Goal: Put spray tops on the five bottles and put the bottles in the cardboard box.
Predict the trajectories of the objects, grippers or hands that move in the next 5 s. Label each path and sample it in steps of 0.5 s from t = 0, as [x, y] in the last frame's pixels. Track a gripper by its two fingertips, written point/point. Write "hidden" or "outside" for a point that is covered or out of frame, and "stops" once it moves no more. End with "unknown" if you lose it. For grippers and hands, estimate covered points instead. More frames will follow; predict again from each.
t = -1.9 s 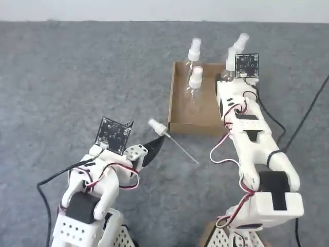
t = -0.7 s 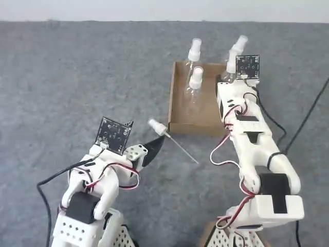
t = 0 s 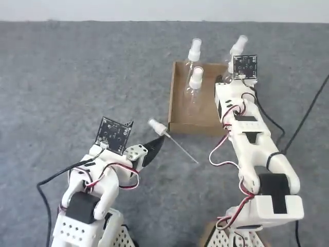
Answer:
clear plastic bottle: hidden hidden hidden hidden hidden hidden hidden [251, 125] [251, 125] [251, 125] [251, 132]
clear bottle with spray top: [231, 62] [230, 62] [230, 62] [229, 64] [226, 66] stops
left gripper: [133, 121]/[164, 135] [134, 120]/[165, 134] [134, 120]/[166, 134] [134, 120]/[166, 134] [134, 120]/[166, 134] [134, 120]/[166, 134] [134, 120]/[166, 134] [134, 120]/[166, 134] [120, 119]/[154, 130] [107, 118]/[143, 125] [105, 119]/[141, 125]
right gripper: [220, 75]/[238, 74] [220, 75]/[238, 74] [220, 75]/[239, 74] [220, 77]/[242, 76] [221, 80]/[245, 78] [225, 76]/[249, 74] [243, 76]/[269, 76] [278, 94]/[305, 98] [264, 102]/[289, 105] [250, 111]/[274, 112] [246, 125]/[268, 126]

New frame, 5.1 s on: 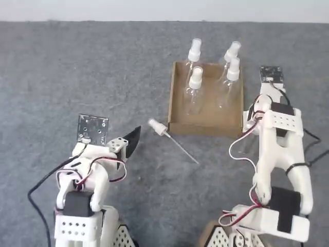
white spray top: [163, 132] [163, 132] [163, 132] [163, 132] [163, 132] [162, 133] [155, 142] [141, 153] [142, 152] [136, 147] [131, 141]
clear plastic bottle: [251, 134] [254, 139] [269, 147] [280, 158] [281, 158] [281, 158] [281, 158] [281, 158] [281, 159] [284, 161] hidden
left gripper: [105, 119]/[141, 126] [105, 119]/[141, 126] [105, 122]/[139, 127] [106, 118]/[136, 121] [130, 130]/[155, 129] [139, 137]/[161, 129] [142, 142]/[159, 136] [137, 144]/[150, 147] [137, 143]/[149, 146] [134, 136]/[144, 140] [127, 130]/[138, 133]
right gripper: [246, 128]/[267, 130] [246, 142]/[266, 143] [262, 157]/[280, 153] [274, 169]/[291, 160] [275, 170]/[292, 160] [275, 170]/[292, 160] [275, 170]/[292, 160] [275, 170]/[292, 160] [275, 170]/[292, 160] [278, 167]/[294, 158] [281, 161]/[296, 153]

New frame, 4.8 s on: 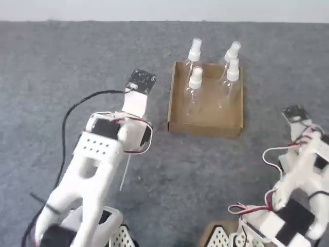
white spray top: [133, 140] [127, 143] [123, 145] [120, 139] [89, 116] [59, 92] [63, 87] [82, 90] [100, 94] [107, 100] [120, 116]
left gripper: [130, 130]/[140, 133] [124, 131]/[135, 134] [120, 133]/[131, 135] [116, 127]/[127, 129] [80, 106]/[98, 104] [45, 84]/[68, 78] [49, 80]/[71, 72] [70, 83]/[89, 77] [91, 85]/[107, 81] [98, 91]/[116, 88] [111, 97]/[130, 98]
right gripper: [280, 164]/[296, 155] [281, 157]/[297, 149] [282, 153]/[298, 146] [281, 139]/[298, 135] [215, 135]/[232, 126] [149, 150]/[163, 136] [131, 158]/[145, 143] [128, 156]/[142, 141] [124, 153]/[138, 139] [124, 154]/[138, 140] [127, 152]/[142, 130]

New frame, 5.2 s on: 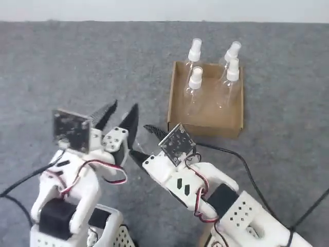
white spray top: [126, 123] [124, 121] [125, 115] [131, 107] [137, 98] [157, 90] [194, 83] [215, 79] [219, 79] [215, 83] [214, 91]
clear plastic bottle: [139, 144] [137, 141] [138, 136] [142, 129] [146, 122] [163, 114] [193, 105] [211, 101] [214, 102] [210, 105] [209, 113]
left gripper: [117, 100]/[137, 103] [110, 99]/[130, 101] [111, 102]/[132, 106] [121, 110]/[145, 118] [132, 118]/[158, 130] [138, 122]/[166, 136] [128, 120]/[147, 127] [115, 116]/[122, 115] [113, 113]/[116, 113] stops
right gripper: [129, 151]/[144, 126] [128, 147]/[145, 127] [128, 140]/[147, 123] [130, 129]/[151, 114] [133, 118]/[154, 106] [149, 108]/[171, 98] [181, 97]/[203, 91] [200, 88]/[223, 85] [204, 86]/[227, 84] [202, 90]/[223, 88] [201, 98]/[223, 96]

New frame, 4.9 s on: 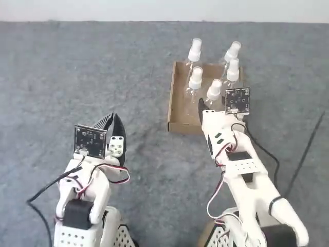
white spray top: [214, 91] [214, 91] [216, 92] [219, 93] [224, 96] [223, 99] [225, 97] [225, 99] stops
clear plastic bottle: [209, 113] [209, 113] [211, 113] [213, 113] [216, 114] [218, 116] stops
left gripper: [113, 113]/[116, 113] [113, 113]/[116, 113] [113, 113]/[116, 113] [113, 113]/[116, 113] [113, 113]/[116, 113] [113, 113]/[116, 113] [112, 113]/[115, 113] [94, 117]/[98, 117] [93, 125]/[97, 125] [100, 140]/[104, 141] [103, 151]/[107, 152]
right gripper: [201, 98]/[223, 96] [201, 98]/[223, 96] [203, 98]/[225, 96] [205, 98]/[229, 96] [206, 99]/[234, 96] [210, 85]/[240, 83] [214, 91]/[245, 89] [216, 120]/[229, 118] [225, 142]/[230, 140] [229, 153]/[233, 152] [228, 164]/[232, 163]

